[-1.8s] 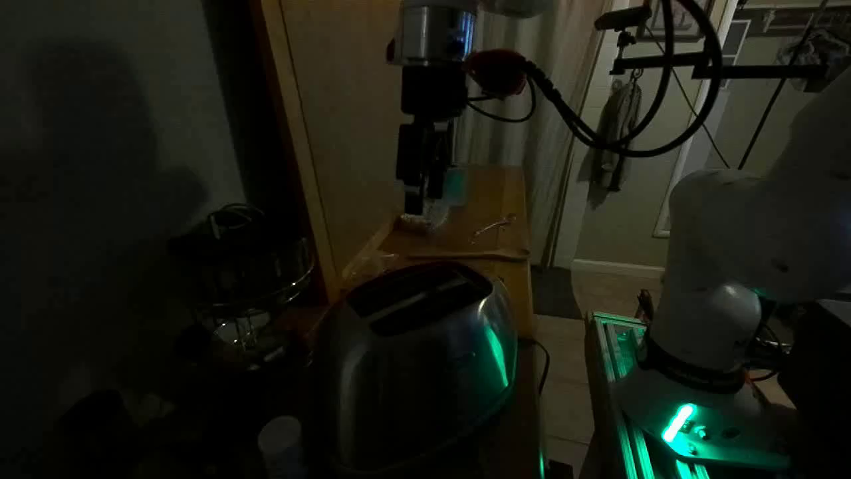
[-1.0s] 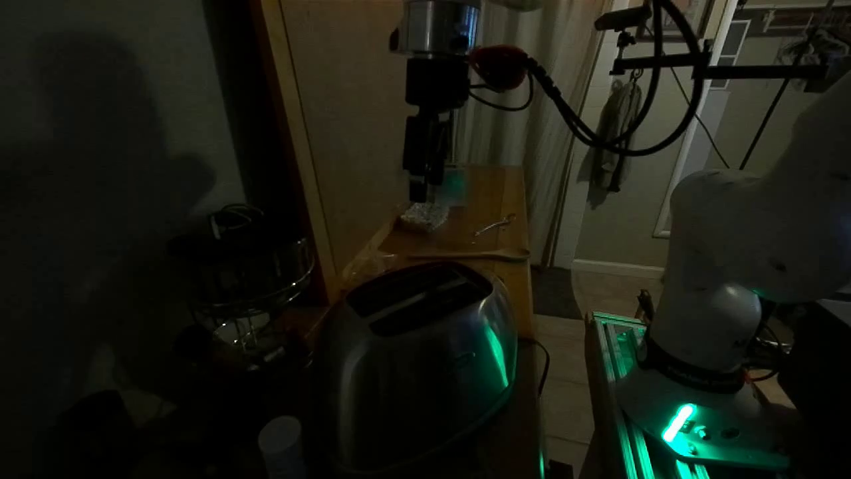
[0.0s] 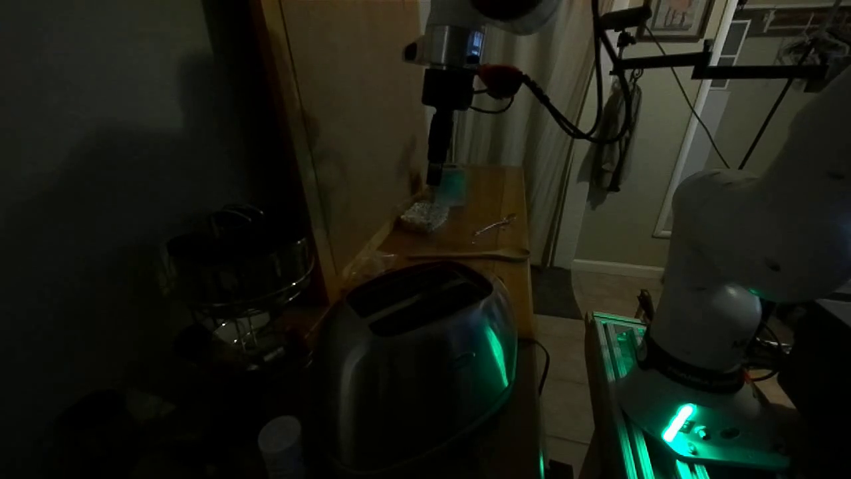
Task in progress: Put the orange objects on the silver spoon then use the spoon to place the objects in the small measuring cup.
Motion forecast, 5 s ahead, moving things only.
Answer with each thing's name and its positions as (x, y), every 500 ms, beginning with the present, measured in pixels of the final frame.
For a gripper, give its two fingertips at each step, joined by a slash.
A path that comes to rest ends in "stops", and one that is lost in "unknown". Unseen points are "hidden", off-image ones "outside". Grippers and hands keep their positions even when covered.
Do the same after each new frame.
gripper: (436, 172)/(433, 184) (441, 201)/(448, 209) (439, 200)/(447, 209) (426, 218)/(431, 228) (424, 241)/(427, 250) (417, 251)/(420, 262) (411, 256)/(412, 268) (411, 263)/(412, 271) (410, 268)/(411, 269) (406, 255)/(406, 256) (417, 238)/(417, 239)

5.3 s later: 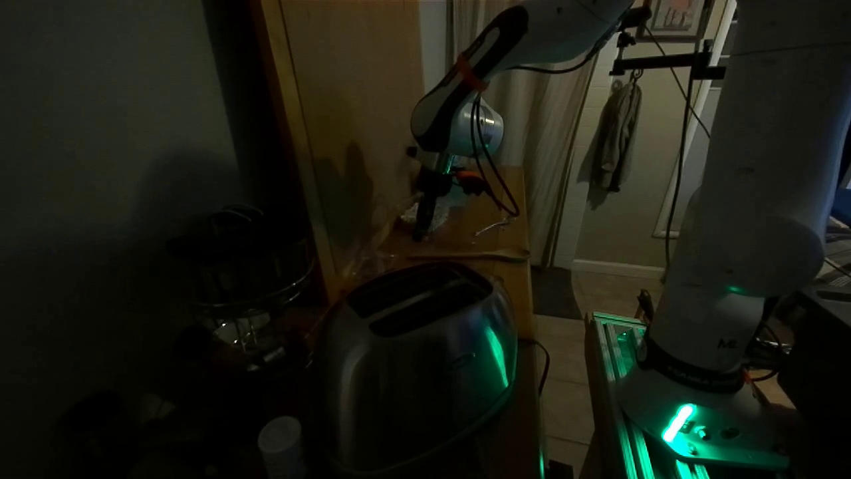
gripper: (417, 239)/(417, 240) (429, 221)/(429, 222) (459, 200)/(459, 200) (479, 195)/(479, 196) (489, 194)/(489, 195) (500, 198)/(501, 199) (499, 205)/(500, 205) (502, 208)/(502, 209) (503, 211)/(503, 212) stops

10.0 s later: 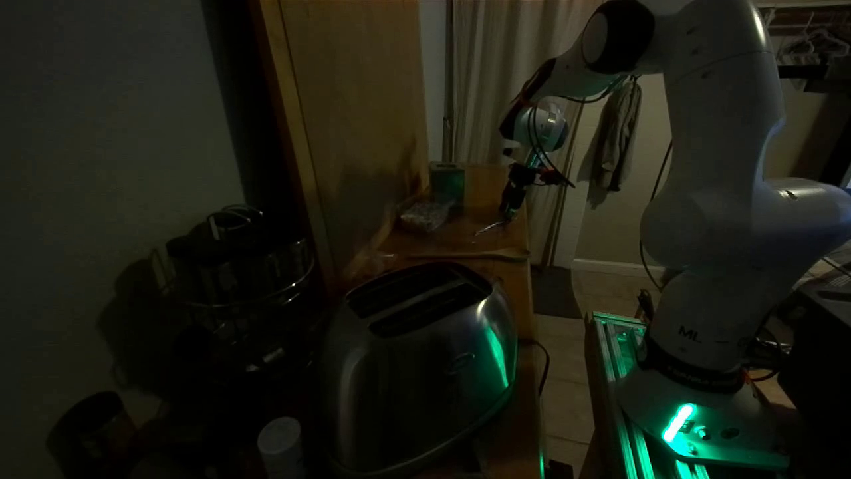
gripper: (503, 212)/(508, 219) (500, 210)/(505, 216) (492, 206)/(502, 214) (493, 208)/(504, 215) (492, 215)/(505, 224) (491, 221)/(507, 230) (491, 223)/(500, 228) (494, 226)/(495, 227) (493, 225)/(494, 226) (489, 222)/(490, 223) (482, 218)/(484, 219)

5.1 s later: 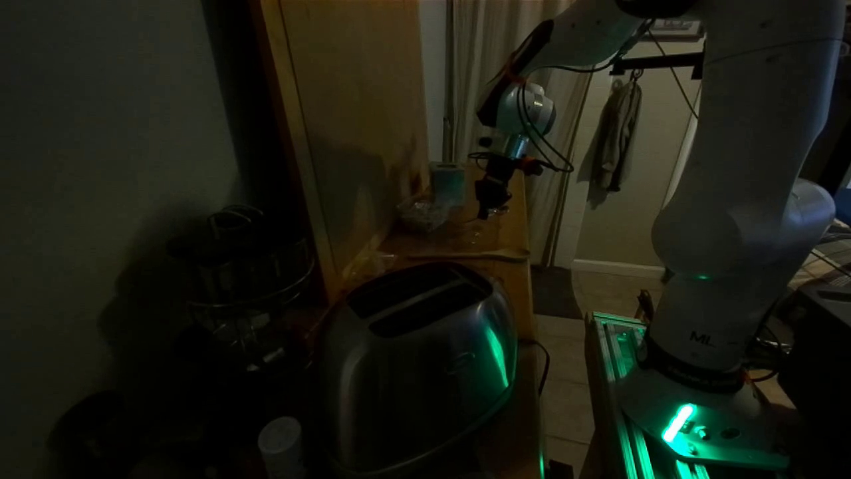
silver spoon: (487, 216) (483, 218) (471, 229) (468, 235) (467, 238) (463, 245) (460, 253) (468, 257) (471, 263) (466, 266) (462, 266)
gripper: (482, 218)/(484, 219) (479, 222)/(481, 223) (468, 232)/(470, 233) (465, 239)/(467, 240) (462, 244)/(465, 245) (454, 258)/(457, 258) (455, 258)/(459, 259) (465, 262)/(469, 262) (468, 266)/(472, 266) (463, 273)/(467, 273) (457, 276)/(461, 277)

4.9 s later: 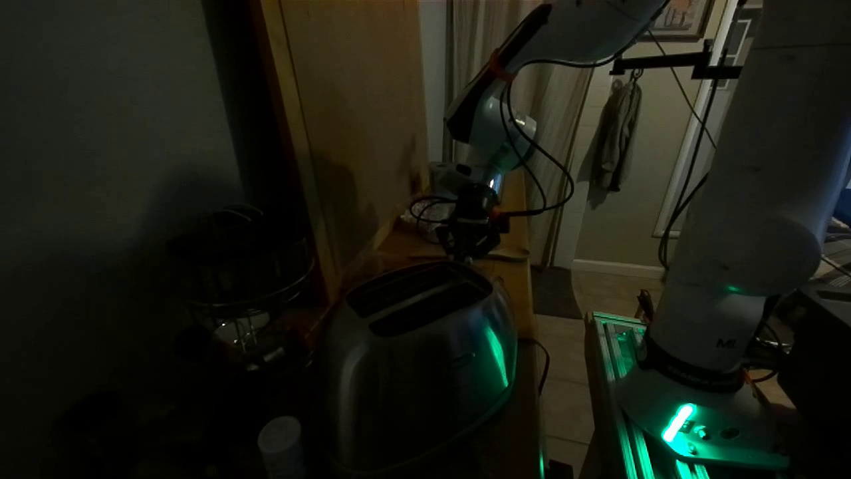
silver spoon: (463, 266) (459, 265) (458, 262) (459, 263) (457, 262) (456, 261) (454, 260) (448, 257) (440, 253) (438, 247) (439, 236)
gripper: (458, 276)/(461, 276) (452, 273)/(456, 274) (452, 270)/(455, 271) (453, 270)/(457, 270) (454, 267)/(457, 267) (452, 265)/(456, 265) (453, 267)/(457, 267) (449, 257)/(453, 258) (436, 258)/(440, 259) (432, 253)/(435, 254) (433, 239)/(435, 240)

